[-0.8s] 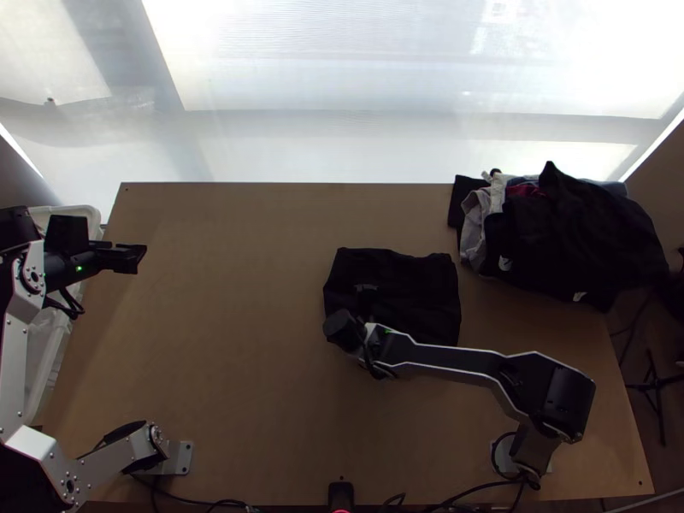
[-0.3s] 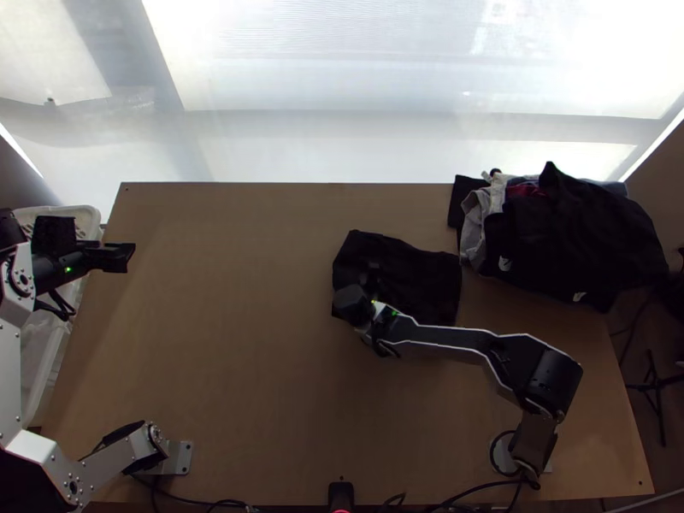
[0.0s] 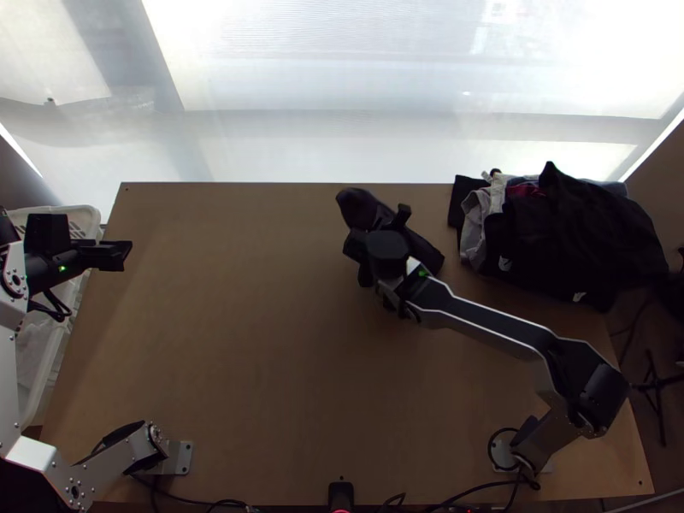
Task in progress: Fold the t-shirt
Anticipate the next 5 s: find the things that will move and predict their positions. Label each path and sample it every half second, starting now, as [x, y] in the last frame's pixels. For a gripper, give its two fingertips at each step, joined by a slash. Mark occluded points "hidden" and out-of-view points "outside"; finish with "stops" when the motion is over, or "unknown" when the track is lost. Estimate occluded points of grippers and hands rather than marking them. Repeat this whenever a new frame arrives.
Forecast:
folded black t-shirt: [391, 243] [440, 160] [494, 122] [522, 136] [549, 149] [573, 164] [580, 180] [587, 197] [593, 211] stops
robot's left gripper: [99, 245]/[136, 246] [105, 251]/[143, 251] [115, 266]/[151, 266] [127, 271]/[164, 271] [130, 272]/[167, 272] [143, 275]/[180, 279] [161, 280]/[197, 291] [164, 283]/[199, 297] [160, 285]/[194, 299] [147, 298]/[184, 308] [127, 315]/[167, 325]
robot's right gripper: [374, 211]/[375, 209] [444, 121]/[447, 119] [505, 78]/[509, 76] [547, 92]/[551, 91] [546, 97]/[549, 95] [601, 145]/[605, 144] [620, 203]/[632, 202] [631, 226]/[681, 227] outside [663, 190]/[665, 190] [620, 192]/[620, 192]

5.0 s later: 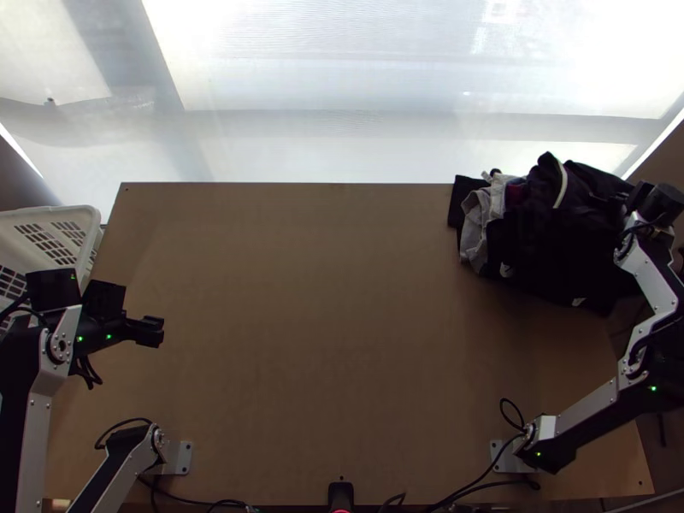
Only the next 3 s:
folded black t-shirt: [592, 212] [589, 217] [587, 223] stops
robot's left gripper: [127, 315]/[167, 325] [119, 318]/[160, 328] [117, 318]/[159, 327] [106, 303]/[156, 311] [150, 302]/[193, 314] [167, 313]/[206, 328] [171, 317]/[207, 336]
robot's right gripper: [620, 192]/[620, 192] [584, 202]/[619, 213] [629, 180]/[682, 188] [592, 263]/[661, 270] [525, 301]/[577, 298] [490, 323]/[535, 308] [488, 325]/[531, 310]

